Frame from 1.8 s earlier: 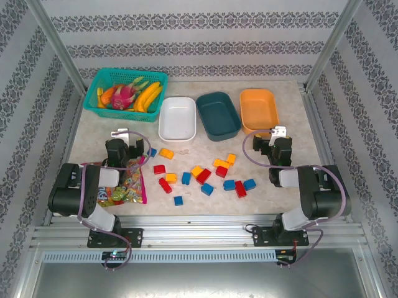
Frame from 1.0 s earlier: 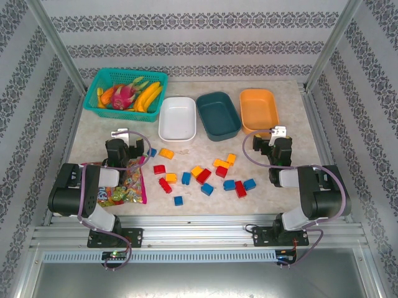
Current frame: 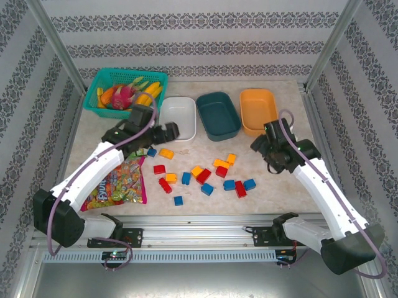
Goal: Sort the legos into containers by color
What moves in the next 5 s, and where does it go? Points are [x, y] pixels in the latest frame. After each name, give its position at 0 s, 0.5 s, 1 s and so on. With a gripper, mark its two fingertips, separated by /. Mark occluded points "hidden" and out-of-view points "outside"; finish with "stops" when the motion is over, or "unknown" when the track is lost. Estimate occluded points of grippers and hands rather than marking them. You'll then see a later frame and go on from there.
blue lego brick: [249, 184] [249, 184] [249, 184] [251, 174] [258, 130] [257, 119] stops
robot's left gripper: [154, 137]/[175, 132] [179, 160]/[199, 160] [184, 162]/[203, 163] [186, 161]/[205, 162] [205, 129]/[224, 125] [214, 108]/[232, 103] [200, 117]/[219, 112] [158, 152]/[176, 142] [158, 162]/[170, 151] stops
robot's right gripper: [258, 146]/[273, 160] [248, 174]/[257, 190] [245, 178]/[251, 190] [249, 177]/[253, 183] [257, 124]/[262, 129] [255, 117]/[260, 123] [255, 101]/[264, 110] [217, 127]/[231, 131] [206, 161]/[220, 159] stops

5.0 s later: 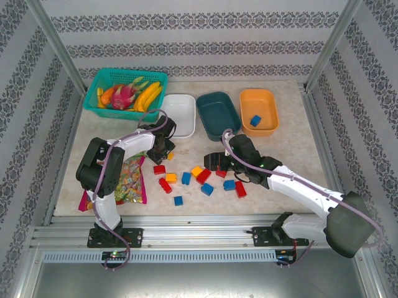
yellow lego brick: [167, 154] [164, 145] [162, 136] [182, 124] [180, 128] stops
long red lego brick: [241, 189] [241, 189] [241, 189] [241, 189] [241, 189] [241, 189] [241, 189] [241, 189] [238, 167] [224, 128] [220, 121]
robot's left gripper: [160, 160]/[168, 151] [159, 159]/[164, 154] [158, 134]/[163, 130] [178, 124]/[183, 122] [173, 126]/[186, 122] [173, 137]/[189, 133] [173, 176]/[189, 176] [174, 174]/[190, 175] [180, 163]/[196, 161] [178, 128]/[193, 120] [175, 126]/[189, 117]
robot's right gripper: [205, 160]/[219, 159] [201, 156]/[214, 155] [209, 132]/[222, 134] [218, 118]/[231, 125] [223, 125]/[236, 132] [237, 163]/[252, 168] [236, 196]/[252, 198] [237, 191]/[246, 192] [239, 177]/[246, 177] [217, 121]/[223, 122] [215, 122]/[225, 124]

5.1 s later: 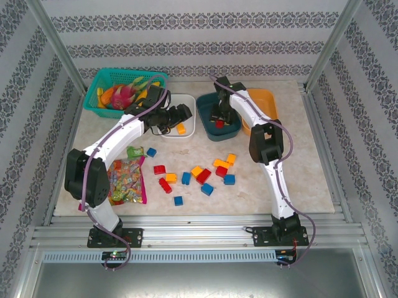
yellow lego brick: [171, 178] [171, 178] [171, 178] [171, 178] [174, 163] [178, 148] [180, 132] [174, 128] [172, 131] stops
robot's left gripper: [175, 126]/[189, 117] [165, 149]/[182, 146] [160, 172]/[176, 170] [163, 172]/[178, 172] [163, 176]/[176, 176] [165, 174]/[175, 175] [175, 127]/[185, 126] [167, 127]/[176, 127] [165, 131]/[179, 130] [155, 129]/[172, 126] [151, 175]/[167, 170]
robot's right gripper: [215, 121]/[225, 124] [207, 121]/[218, 121] [209, 167]/[219, 165] [207, 171]/[219, 169] [207, 171]/[219, 169] [206, 171]/[218, 169] [209, 147]/[222, 147] [209, 141]/[222, 142] [213, 140]/[227, 143] [203, 155]/[219, 153] [222, 174]/[239, 175]

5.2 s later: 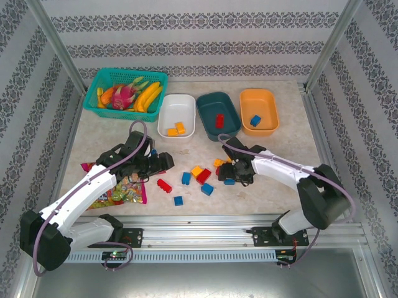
blue lego brick: [229, 179] [229, 179] [251, 134] [263, 124] [256, 126] [252, 127] stops
robot's left gripper: [157, 171]/[172, 165] [161, 168]/[175, 162] [183, 138]/[196, 131] [200, 122]/[213, 115] [199, 124]/[212, 117] [171, 145]/[186, 139] [152, 163]/[169, 161] [147, 166]/[166, 161] [156, 174]/[168, 159] [157, 177]/[165, 162] [157, 178]/[162, 168]
robot's right gripper: [224, 178]/[241, 180] [225, 178]/[234, 179] [247, 130]/[256, 133] [259, 122]/[267, 125] [251, 123]/[261, 127] [240, 107]/[254, 111] [201, 166]/[214, 164] [202, 164]/[214, 162] [201, 164]/[214, 162] [195, 163]/[206, 160] [195, 164]/[206, 161]

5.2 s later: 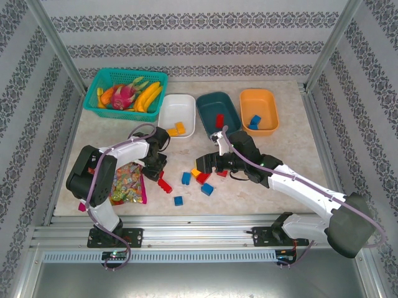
long red lego brick: [220, 121] [220, 121] [220, 121] hidden hidden [213, 129] stops
small red lego brick: [159, 173] [171, 147] [208, 126] [218, 128] [212, 133] [208, 137] [201, 137] stops
dark teal container: [218, 116] [218, 116] [218, 116] [218, 116] [215, 122] [213, 124] stops
robot's left gripper: [157, 178]/[161, 171] [162, 156]/[167, 151] [208, 120]/[214, 117] [214, 128]/[220, 127] [208, 134]/[214, 132] [202, 136]/[215, 134] [206, 123]/[216, 120] [195, 126]/[211, 122] [155, 164]/[174, 160] [150, 179]/[168, 175] [151, 177]/[169, 171]
robot's right gripper: [195, 164]/[205, 161] [208, 145]/[220, 144] [235, 122]/[247, 128] [239, 127]/[250, 133] [239, 129]/[250, 136] [239, 131]/[250, 138] [239, 133]/[250, 140] [234, 143]/[247, 147] [212, 172]/[227, 168] [200, 189]/[213, 181] [205, 193]/[212, 188]

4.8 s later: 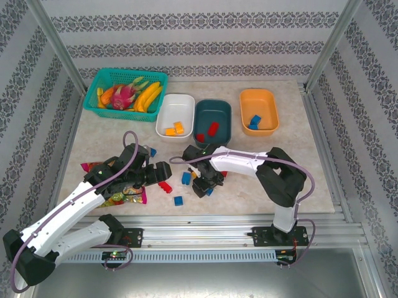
blue lego brick: [207, 189] [218, 176] [264, 122] [265, 122] hidden hidden [265, 125] stops
robot's left gripper: [151, 178]/[169, 173] [158, 175]/[175, 170] [199, 140]/[215, 134] [214, 127]/[229, 121] [212, 127]/[228, 121] [191, 143]/[207, 139] [187, 163]/[201, 169] [188, 172]/[198, 179] [190, 169]/[198, 175] [189, 169]/[197, 173] [186, 143]/[192, 145]
robot's right gripper: [203, 194]/[213, 186] [207, 186]/[212, 182] [259, 121]/[266, 123] [263, 119]/[269, 121] [260, 119]/[271, 122] [240, 107]/[253, 110] [226, 172]/[238, 174] [225, 175]/[236, 179] [224, 176]/[235, 180] [222, 174]/[233, 178] [222, 164]/[233, 167]

